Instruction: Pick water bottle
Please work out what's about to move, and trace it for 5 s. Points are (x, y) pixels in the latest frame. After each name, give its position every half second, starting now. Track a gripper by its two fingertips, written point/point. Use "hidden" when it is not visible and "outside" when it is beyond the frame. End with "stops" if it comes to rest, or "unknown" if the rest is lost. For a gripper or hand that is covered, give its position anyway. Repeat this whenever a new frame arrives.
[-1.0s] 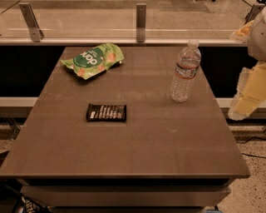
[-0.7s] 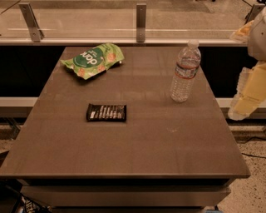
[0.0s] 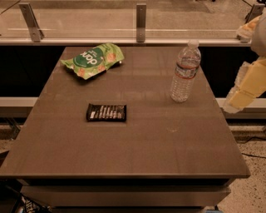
robot gripper: (227, 109)/(238, 32) (218, 104)/(239, 38) (209, 102)/(239, 43) (201, 98)/(232, 45) (194, 96)/(223, 47) (188, 93)/(215, 49) (184, 92)/(208, 51) (180, 91)/(203, 52) (178, 89)/(200, 51) (175, 83)/(193, 54) (172, 77)/(186, 57)

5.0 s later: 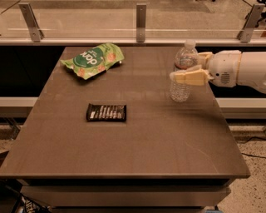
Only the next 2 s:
clear plastic water bottle: (184, 72) (183, 72) (182, 72) (182, 68) (182, 62)
robot gripper: (172, 77)/(186, 57) (172, 74)/(183, 58) (171, 72)/(182, 59) (171, 69)/(181, 54) (171, 63)/(182, 48)

